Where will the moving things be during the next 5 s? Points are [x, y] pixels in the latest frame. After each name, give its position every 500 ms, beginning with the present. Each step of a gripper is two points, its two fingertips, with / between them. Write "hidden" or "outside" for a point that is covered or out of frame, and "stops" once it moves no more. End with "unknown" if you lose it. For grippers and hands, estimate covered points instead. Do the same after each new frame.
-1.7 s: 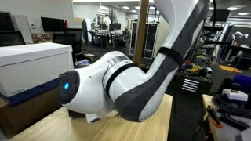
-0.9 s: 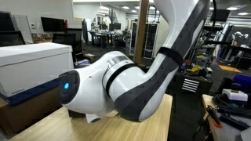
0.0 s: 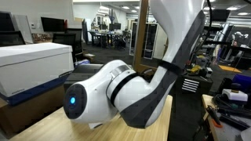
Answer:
black microwave: [103, 90] [103, 90] [103, 90] [103, 90] [103, 90] [103, 90] [103, 92] [104, 96] [104, 98] stops
gripper: [119, 107]/[134, 112] [114, 106]/[129, 108] [115, 101]/[129, 103] [122, 100]/[133, 102] [125, 102]/[130, 102] [125, 102]/[127, 103] [126, 106]/[128, 106] [137, 121]/[141, 122] [137, 130]/[151, 131] [139, 136]/[158, 136] [139, 138]/[159, 134]

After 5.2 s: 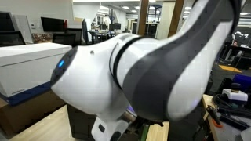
gripper: [138, 130]/[160, 123] [132, 120]/[156, 114] [112, 112]/[132, 114] [99, 101]/[109, 110] [99, 86]/[99, 95] [111, 82]/[110, 85] [122, 86]/[122, 87] [122, 95]/[122, 95] [122, 113]/[122, 114] [123, 137]/[124, 137] outside

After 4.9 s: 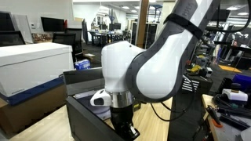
gripper: outside outside [116, 125]/[122, 132] [115, 99]/[118, 111] [106, 87]/[100, 97] [99, 75]/[88, 85] [106, 69]/[98, 79] [111, 66]/[105, 77] [116, 68]/[112, 80] [116, 71]/[113, 78] [115, 72]/[114, 77]

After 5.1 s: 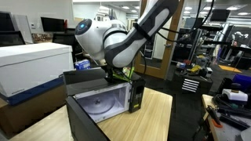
green snack packet: [122, 73] [123, 75] [125, 77] [126, 80] [126, 80] [125, 80] [125, 80] [124, 81] hidden hidden hidden
gripper: [115, 72]/[114, 77] [116, 74]/[116, 80] [119, 77]/[120, 82] [126, 80]/[129, 86] [131, 84]/[136, 89] [131, 82]/[135, 87] [130, 80]/[140, 93] [124, 79]/[129, 95] [118, 78]/[120, 93] [116, 76]/[117, 89] [115, 77]/[117, 88]

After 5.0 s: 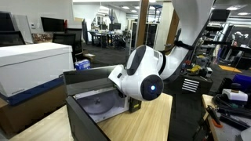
green snack packet: hidden hidden [127, 81] [137, 112] [146, 122] [148, 123] stops
gripper: [115, 77]/[117, 88] [117, 78]/[119, 89] [119, 80]/[123, 91] [123, 93]/[129, 104] [130, 104]/[136, 116] [134, 107]/[139, 124] [137, 113]/[137, 128] [134, 119]/[134, 125] [131, 119]/[130, 119] [133, 112]/[130, 121] [144, 115]/[141, 128]

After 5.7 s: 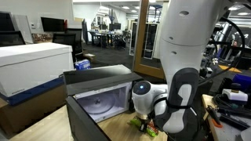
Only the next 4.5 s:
green snack packet: [146, 125] [145, 125] [142, 123] [137, 122] [131, 123] [126, 124] [119, 121] [112, 118] [108, 113] [108, 111]
gripper: [148, 121]/[145, 131] [146, 121]/[144, 130] [145, 120]/[145, 128] [140, 119]/[142, 125] [137, 120]/[140, 125] [132, 118]/[135, 124] [126, 116]/[129, 121] [121, 112]/[123, 118] [118, 108]/[120, 113] [117, 106]/[119, 111]

